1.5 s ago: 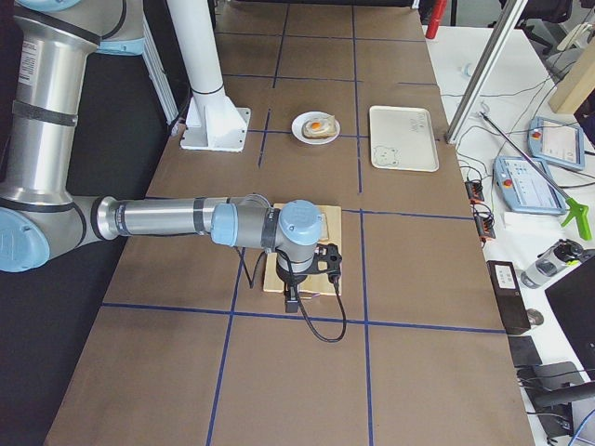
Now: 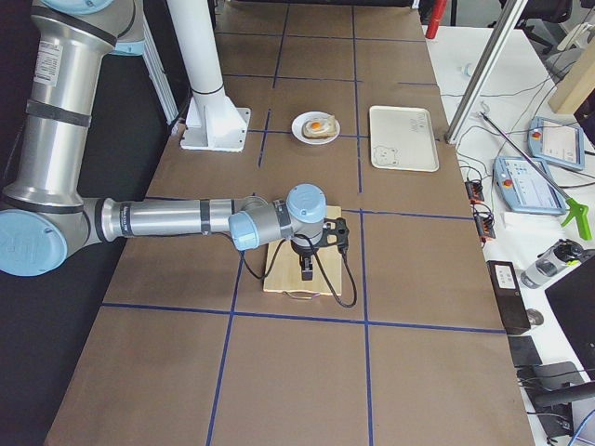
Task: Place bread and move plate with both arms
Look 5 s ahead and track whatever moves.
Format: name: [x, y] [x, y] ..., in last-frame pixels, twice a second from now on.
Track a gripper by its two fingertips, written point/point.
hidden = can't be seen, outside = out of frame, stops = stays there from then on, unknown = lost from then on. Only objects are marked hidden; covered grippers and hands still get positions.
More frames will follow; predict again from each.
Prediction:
plain bread slice: [313, 227] [313, 227] [313, 227] [313, 227] [313, 227] [314, 223] [317, 205] [321, 187] [323, 168] [323, 143] [322, 122]
robot's right gripper: [304, 246]/[306, 275] [308, 235]/[307, 262] [314, 226]/[310, 251] [315, 222]/[312, 245] [314, 226]/[312, 246] [313, 230]/[311, 244] [312, 233]/[312, 236] [315, 213]/[315, 216] [324, 172]/[324, 173] [328, 128]/[328, 129] [328, 119]/[328, 120]

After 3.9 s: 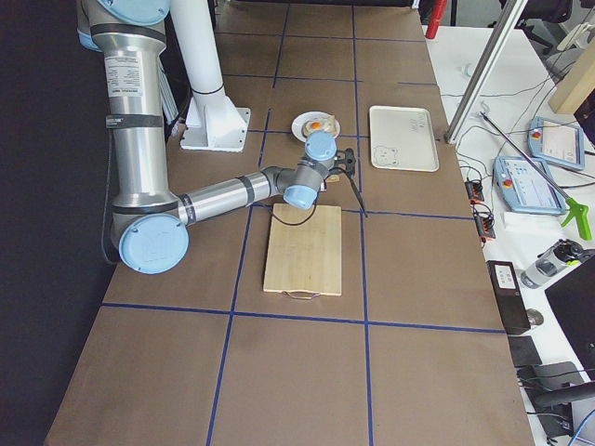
plain bread slice: [324, 172] [323, 146] [323, 122] stops
robot's left gripper: outside outside outside outside outside outside outside outside [333, 11]/[332, 15] [331, 43]/[333, 46] [325, 75]/[329, 74]
robot's right gripper: [322, 179]/[322, 181] [328, 132]/[328, 134] [328, 118]/[328, 120] [326, 121]/[326, 122] [321, 123]/[321, 125] [321, 124]/[321, 126] [321, 126]/[321, 127] [323, 121]/[320, 134] [326, 126]/[322, 147] [329, 155]/[323, 177] [325, 186]/[322, 209]

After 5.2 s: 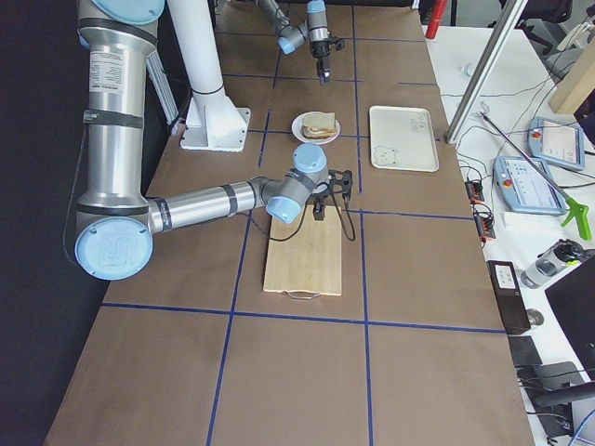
robot's left gripper: [324, 84]/[328, 82] [323, 97]/[326, 92] [321, 103]/[325, 98] [320, 108]/[323, 104] [318, 112]/[320, 109] [316, 115]/[318, 112] stops

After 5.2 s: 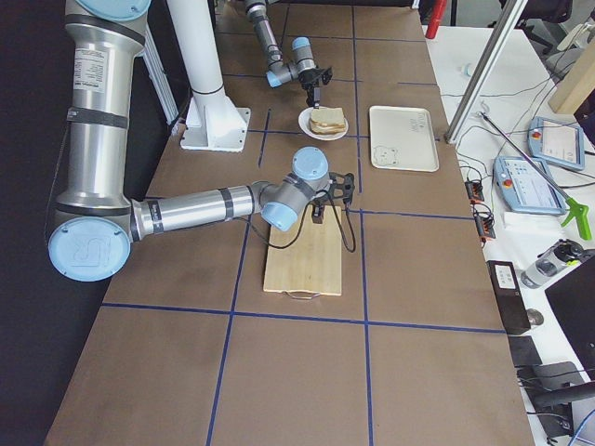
plain bread slice: [327, 116] [360, 112] [380, 116] [398, 120] [410, 124] stops
white plate with egg toast: [324, 123] [355, 119] [375, 123] [394, 128] [406, 131] stops
robot's left gripper: [319, 114]/[319, 113] [346, 110]/[346, 109] [381, 116]/[382, 115] [393, 120]/[393, 119] [393, 122]/[394, 122] [389, 123]/[394, 121] [389, 115]/[396, 112] [385, 96]/[392, 92] [384, 54]/[388, 56] [364, 16]/[361, 24] outside/[342, 1]
robot's right gripper: [324, 191]/[321, 217] [324, 192]/[320, 219] [318, 192]/[315, 219] [313, 191]/[309, 219] [312, 192]/[308, 219] [312, 192]/[308, 219] [313, 192]/[309, 219] [316, 198]/[312, 226] [321, 229]/[319, 257] [316, 267]/[316, 297] [302, 288]/[304, 320]

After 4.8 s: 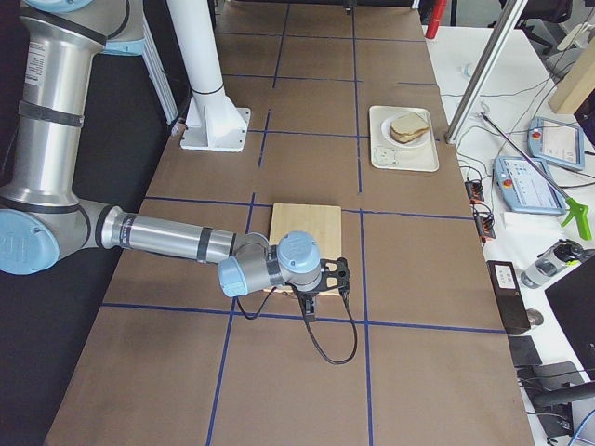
robot's left gripper: [354, 4]/[349, 12] outside outside outside outside stops
robot's right gripper: [309, 282]/[311, 314] [296, 279]/[299, 312] [295, 272]/[297, 305] [297, 271]/[300, 304] [298, 272]/[301, 305] [296, 275]/[298, 308] [294, 275]/[297, 307] stops

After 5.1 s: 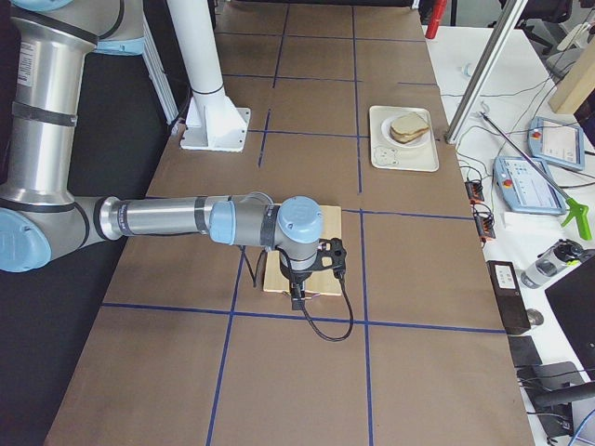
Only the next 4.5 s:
robot's right gripper: [294, 271]/[297, 303] [292, 273]/[294, 306] [290, 280]/[292, 313] stops

